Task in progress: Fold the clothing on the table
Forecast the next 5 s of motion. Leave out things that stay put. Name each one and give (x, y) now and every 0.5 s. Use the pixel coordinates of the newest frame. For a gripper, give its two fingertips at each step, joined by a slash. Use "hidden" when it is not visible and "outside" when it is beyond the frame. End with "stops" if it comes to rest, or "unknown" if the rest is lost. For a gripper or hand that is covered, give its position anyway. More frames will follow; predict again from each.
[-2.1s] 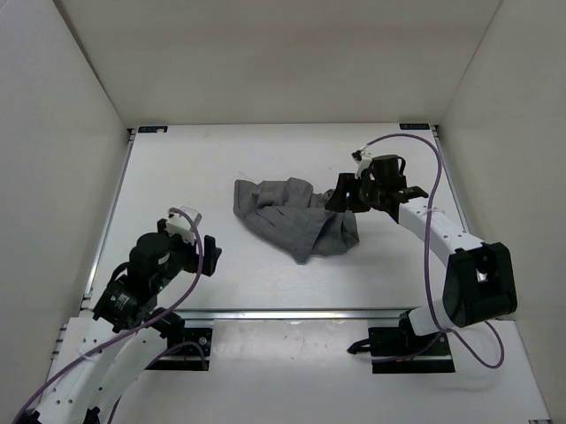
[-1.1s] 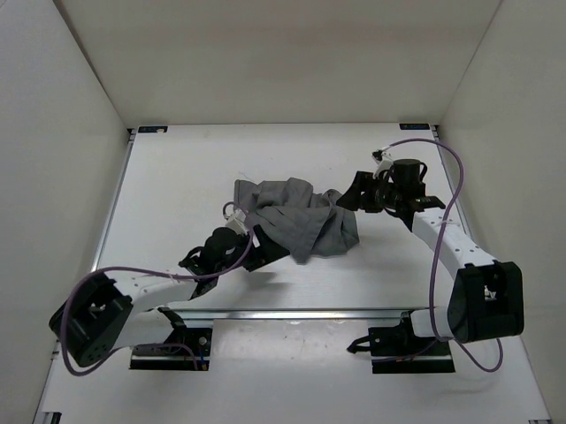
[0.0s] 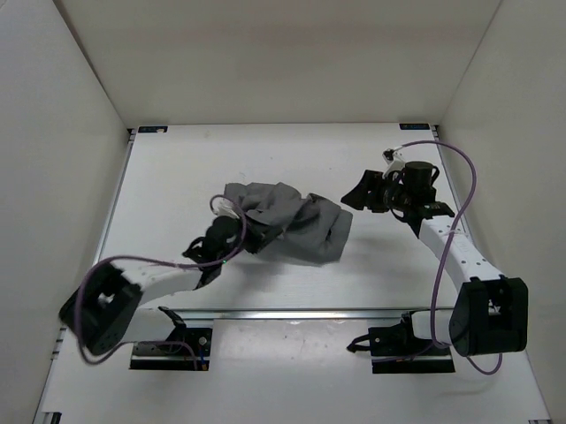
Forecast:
grey pleated skirt: (290, 221) (255, 232) (256, 232) (262, 223) (287, 180) (294, 188) (284, 141) (271, 185) (281, 198) stops
robot's left gripper: (280, 230)/(280, 229) (237, 254)/(238, 252) (237, 250)/(238, 248) (235, 249)/(236, 247) (212, 149)/(213, 147) (226, 165)/(227, 164) (228, 111)/(229, 110) (233, 265)/(242, 251) (224, 266)/(237, 252) (221, 252)/(235, 239) (234, 237)/(234, 237)
robot's right gripper: (342, 200)/(355, 200) (312, 236)/(323, 235) (294, 203)/(302, 201) (293, 209)/(293, 209) (342, 131)/(342, 131) (354, 153)/(354, 153) (335, 94)/(335, 94) (325, 225)/(337, 222) (343, 226)/(358, 228) (336, 236)/(348, 241) (336, 242)/(336, 242)

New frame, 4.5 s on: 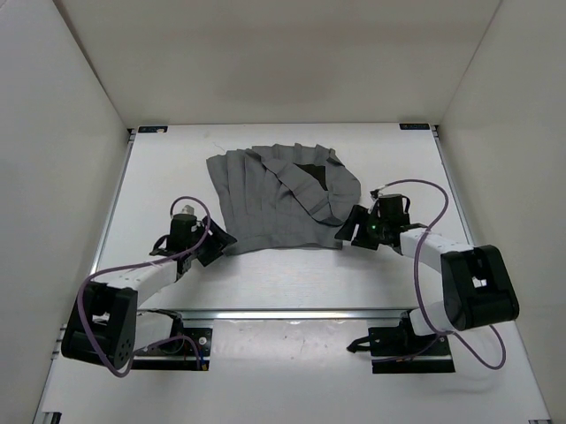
grey pleated skirt: (281, 198) (282, 195) (283, 186) (286, 145) (289, 137) (292, 196) (293, 216) (297, 229) (302, 228) (304, 220) (304, 218)
robot's left gripper: (221, 253)/(235, 240) (233, 238)/(233, 238) (219, 173)/(219, 173) (221, 135)/(221, 135) (211, 136)/(211, 136) (234, 243)/(234, 243) (228, 257)/(228, 257) (222, 245)/(222, 245) (233, 216)/(233, 216) (227, 191)/(234, 180) (221, 227)/(234, 216)
robot's right gripper: (336, 236)/(349, 241) (335, 242)/(335, 242) (345, 178)/(345, 178) (348, 128)/(348, 128) (353, 121)/(353, 121) (343, 241)/(343, 241) (353, 249)/(353, 249) (364, 249)/(364, 249) (364, 216)/(364, 216) (362, 177)/(369, 183) (359, 202)/(367, 205)

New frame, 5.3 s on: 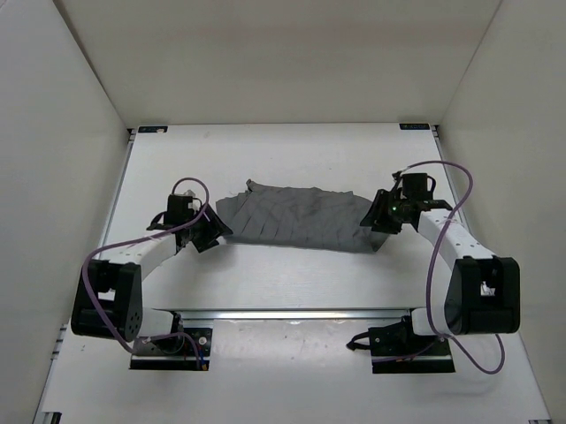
grey pleated skirt: (304, 218) (304, 218) (302, 217) (287, 212) (270, 206) (282, 207) (287, 209) (289, 209) (293, 208) stops
robot's left gripper: (218, 243)/(232, 231) (232, 236)/(232, 236) (231, 235)/(231, 235) (201, 229)/(201, 229) (212, 169)/(212, 169) (290, 190)/(290, 190) (312, 216)/(312, 216) (310, 186)/(310, 186) (309, 240)/(309, 240) (310, 215)/(310, 215) (314, 216)/(314, 216)
robot's right gripper: (362, 223)/(370, 226) (365, 237)/(378, 243) (362, 246)/(371, 251) (333, 241)/(333, 241) (310, 239)/(310, 239) stops

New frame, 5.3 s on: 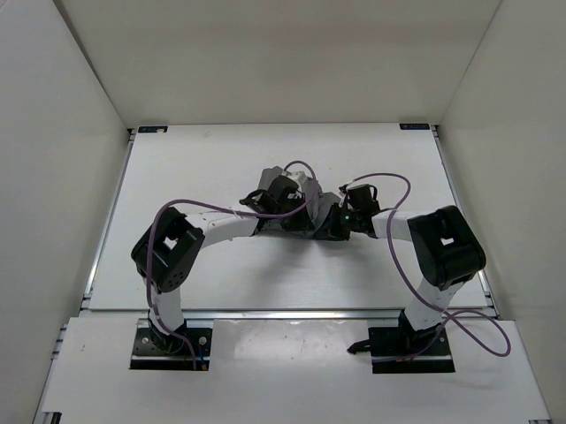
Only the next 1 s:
robot's left gripper: (312, 226)/(312, 226) (304, 213)/(325, 212) (240, 206)/(266, 204)
robot's right gripper: (316, 236)/(316, 236) (315, 235)/(318, 237) (344, 220)/(365, 231)

